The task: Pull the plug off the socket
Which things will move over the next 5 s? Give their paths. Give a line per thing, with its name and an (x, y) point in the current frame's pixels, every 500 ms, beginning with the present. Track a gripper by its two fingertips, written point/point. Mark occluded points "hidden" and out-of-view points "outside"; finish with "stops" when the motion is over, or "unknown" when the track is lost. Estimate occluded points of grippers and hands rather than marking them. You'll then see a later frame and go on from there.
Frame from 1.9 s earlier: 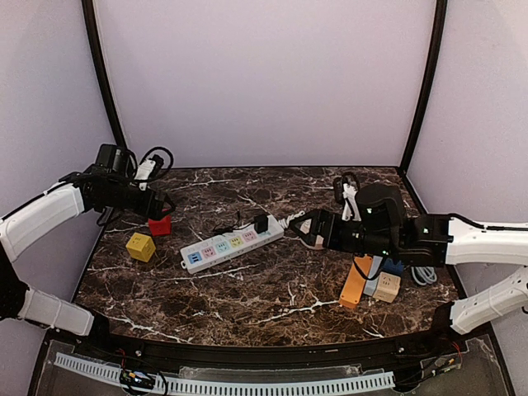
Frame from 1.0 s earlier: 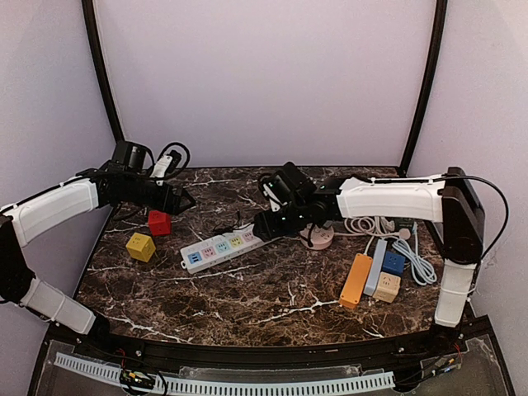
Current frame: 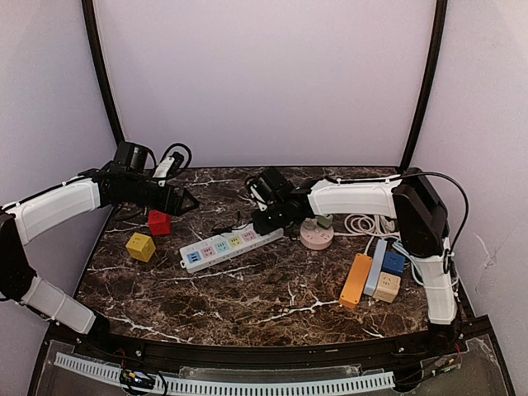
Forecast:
white power strip with coloured sockets: (233, 245) (247, 264) (256, 269) (257, 269) stops
black plug adapter: (261, 223) (279, 240) (290, 247) stops
round pink socket: (317, 236) (333, 245) (344, 251) stops
left gripper: (199, 203)/(196, 207) (224, 227)/(219, 232) (238, 274)/(229, 284) (230, 281)/(227, 296) (229, 277)/(229, 292) (227, 272)/(230, 287) (226, 268)/(232, 284) stops
right gripper: (257, 220)/(263, 231) (275, 238)/(282, 248) (286, 246)/(293, 256) (288, 247)/(295, 257) (289, 246)/(295, 257) (290, 246)/(296, 256) (289, 245)/(295, 256) (286, 247)/(291, 257) (290, 246)/(296, 256) stops

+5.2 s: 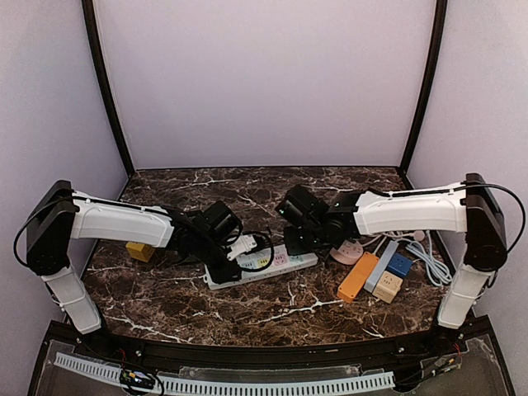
white power strip with coloured sockets: (261, 266) (256, 264) (251, 262) stops
black plug adapter: (293, 243) (294, 234) (284, 228) (274, 229) (261, 234) (244, 241) (225, 229) (190, 230) (170, 233) (162, 236) (162, 237)
left gripper: (228, 267)/(233, 283) (237, 266)/(237, 278) (250, 263)/(245, 269) (258, 258)/(254, 265) (250, 239)/(247, 245) (238, 218)/(235, 222) (206, 211)/(203, 215) (172, 216)/(169, 219) (153, 215)/(150, 218) (144, 217)/(140, 220) (154, 213)/(145, 220)
right gripper: (288, 242)/(294, 252) (289, 232)/(293, 241) (280, 225)/(282, 234) (269, 226)/(272, 235) (271, 227)/(273, 236) (277, 228)/(279, 237) (293, 225)/(296, 232) (313, 219)/(317, 227) (318, 220)/(321, 227) (320, 223)/(323, 230) (322, 224)/(326, 232)

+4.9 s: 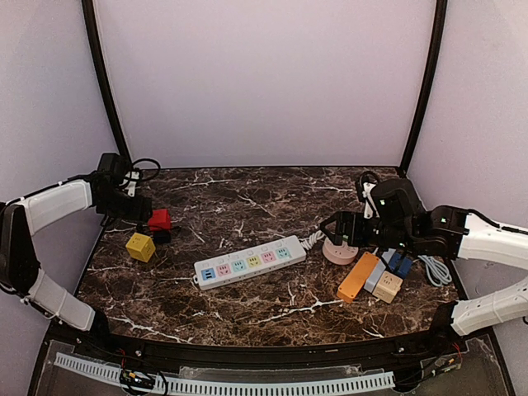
white power strip with coloured sockets: (251, 262) (251, 262) (251, 262) (249, 262) (243, 263) (216, 266) stops
round pink socket: (340, 251) (340, 251) (340, 251) (339, 251) (336, 252) (315, 268) (311, 271) stops
green plug adapter: (347, 233) (347, 233) (347, 233) (346, 234) (343, 235) (322, 249) (318, 251) stops
white plug with coiled cord: (331, 239) (331, 239) (331, 239) (330, 240) (327, 241) (305, 256) (301, 258) stops
orange power strip: (358, 276) (358, 276) (358, 276) (358, 276) (358, 276) (356, 281) (355, 284) stops
left gripper: (151, 215)/(142, 221) (172, 202)/(166, 210) (200, 203)/(194, 210) (201, 206)/(195, 212) (201, 206)/(196, 212) (203, 207)/(197, 213) (238, 237)/(235, 242) (266, 254)/(264, 261) (291, 263)/(289, 273) (296, 267)/(294, 277) (295, 266)/(293, 277)
right gripper: (321, 224)/(324, 231) (332, 227)/(338, 236) (346, 228)/(352, 238) (343, 228)/(350, 237) (339, 230)/(346, 238) (317, 246)/(324, 254) (314, 248)/(321, 258) stops

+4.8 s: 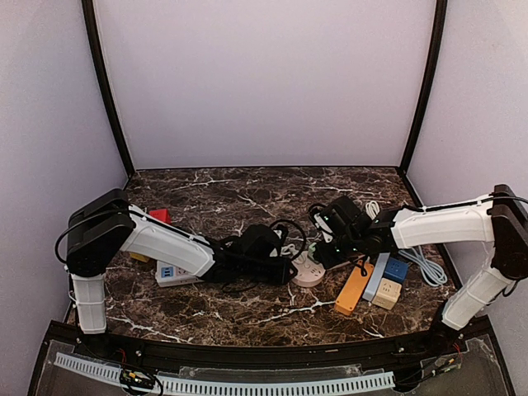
white power strip with coloured sockets: (212, 266) (214, 266) (215, 265) (215, 265) (215, 265) (218, 264) (220, 263) stops

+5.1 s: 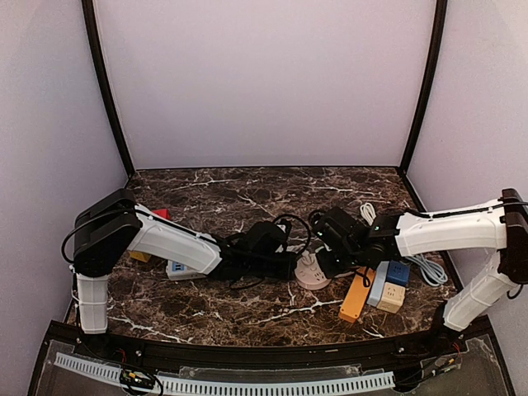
green plug adapter: (321, 255) (320, 255) (326, 255) (326, 255) (324, 254) (326, 255) (320, 249) (309, 239) (316, 238) (310, 240) (282, 253)
left gripper: (298, 264)/(296, 276) (298, 264)/(296, 276) (299, 264)/(298, 276) (299, 264)/(298, 276) (299, 264)/(298, 276) (300, 264)/(299, 276) (302, 263)/(301, 276) (306, 265)/(304, 277) (304, 261)/(300, 271) (290, 251)/(286, 263) (274, 255)/(274, 272)
right gripper: (318, 255)/(326, 269) (315, 256)/(323, 269) (324, 252)/(331, 265) (324, 253)/(331, 266) (320, 253)/(327, 266) (323, 252)/(329, 265) (320, 246)/(324, 258) (310, 238)/(312, 247) (317, 237)/(318, 246) (314, 240)/(314, 247) (291, 251)/(291, 258)

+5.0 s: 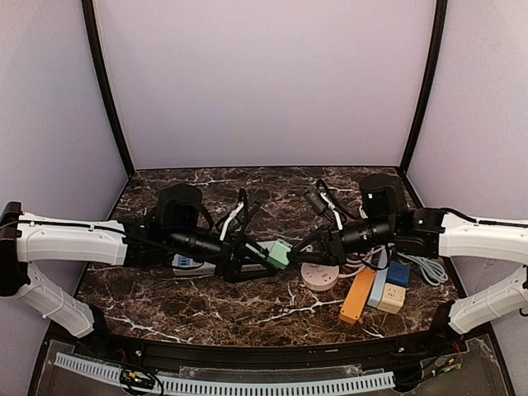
round pink socket: (319, 274) (319, 274) (319, 274) (319, 274) (319, 274) (319, 274) (319, 274) (319, 274) (318, 274) (309, 266) (309, 265)
green plug adapter: (280, 254) (277, 259) (254, 242) (199, 231) (159, 243) (156, 255) (156, 256) (156, 256) (156, 256) (156, 256) hidden
white plug with coiled cord: (314, 260) (314, 260) (314, 260) (314, 260) (314, 260) (314, 260) (314, 260) (313, 259) (312, 258) (306, 248) (308, 246)
left gripper: (273, 255)/(273, 273) (274, 261)/(273, 271) (253, 244)/(251, 250) (201, 231)/(197, 237) (164, 239)/(156, 248) (169, 237)/(156, 249) (180, 215)/(171, 225) (208, 195)/(203, 201) (211, 202)/(206, 208) (247, 240)/(244, 246) (290, 259)/(287, 265)
right gripper: (290, 252)/(290, 259) (285, 256)/(286, 263) (290, 245)/(291, 251) (296, 240)/(299, 246) (297, 245)/(300, 251) (294, 246)/(299, 253) (295, 251)/(305, 262) (301, 257)/(311, 266) (301, 255)/(312, 263) (299, 247)/(309, 254) (302, 245)/(312, 253)

